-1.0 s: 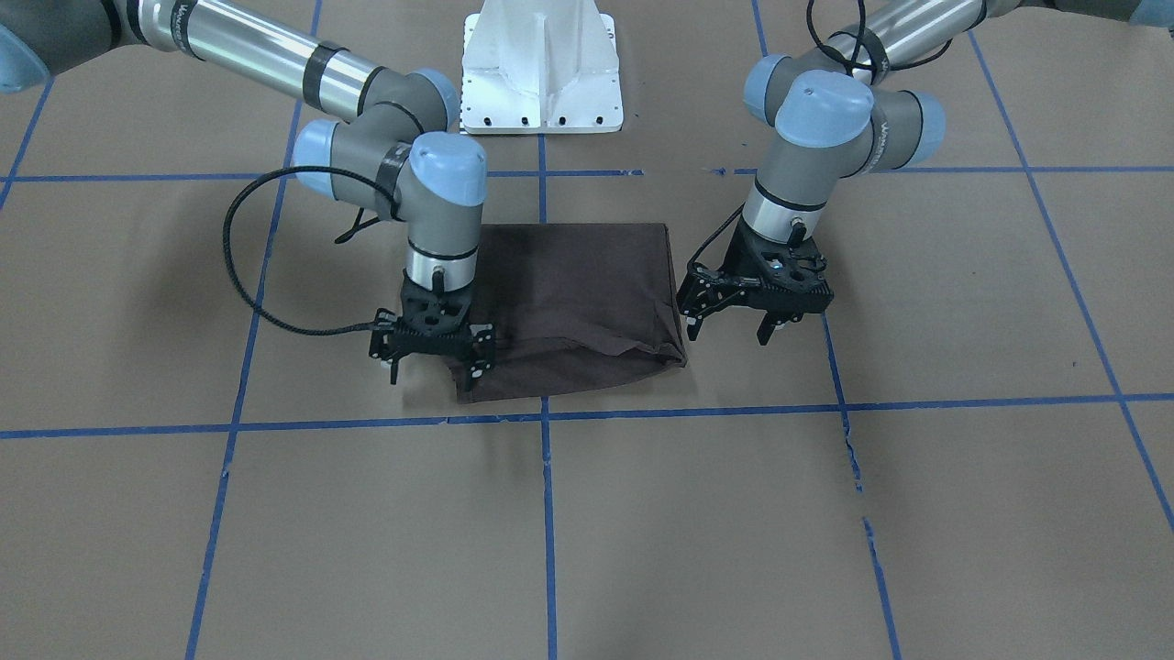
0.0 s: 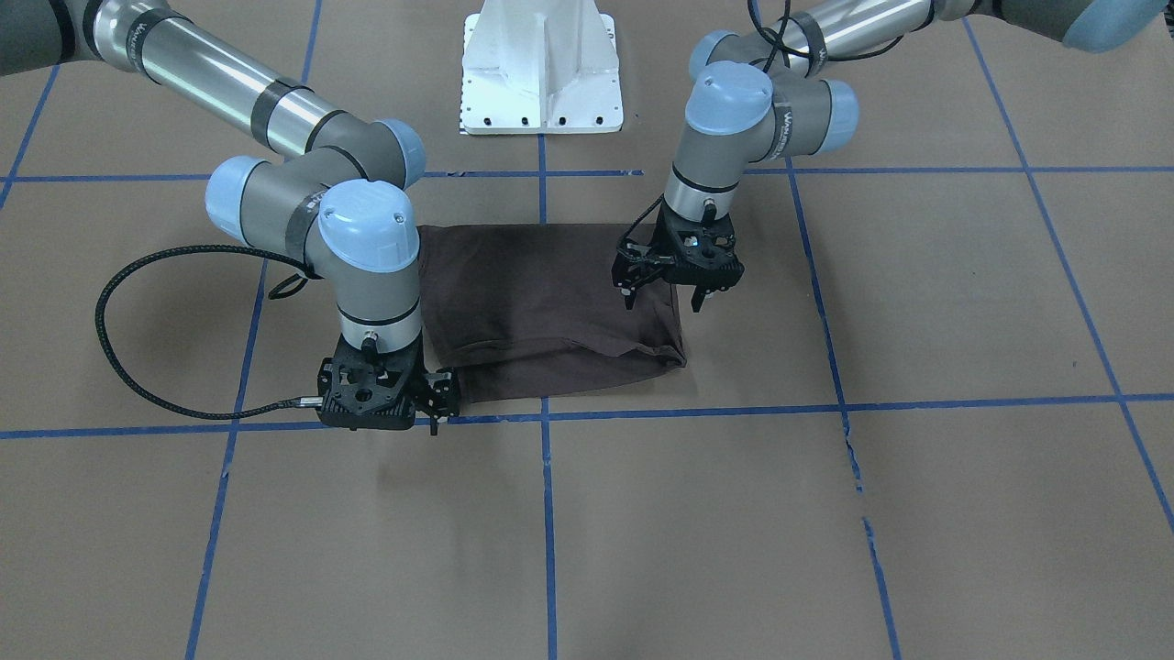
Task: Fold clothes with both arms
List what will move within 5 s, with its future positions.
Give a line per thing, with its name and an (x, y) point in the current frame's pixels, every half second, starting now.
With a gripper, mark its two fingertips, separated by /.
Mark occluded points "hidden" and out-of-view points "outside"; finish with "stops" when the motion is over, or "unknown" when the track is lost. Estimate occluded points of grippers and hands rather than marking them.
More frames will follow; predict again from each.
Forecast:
robot's left gripper: (693, 311)/(632, 308) (672, 321)/(611, 322) (685, 344)/(624, 347) (720, 377)/(659, 384) (755, 387)/(686, 386) (776, 383)/(706, 378) (775, 382)/(705, 377) (774, 383)/(704, 377) (820, 358)/(750, 346) (1027, 301)/(955, 294) outside/(1122, 268)
robot's right gripper: (433, 429)/(360, 425) (432, 428)/(360, 424) (432, 427)/(359, 423) (438, 423)/(366, 419) (482, 386)/(412, 385) (511, 356)/(445, 357) (500, 356)/(435, 357) (441, 392)/(371, 398) (266, 404)/(184, 417) outside outside

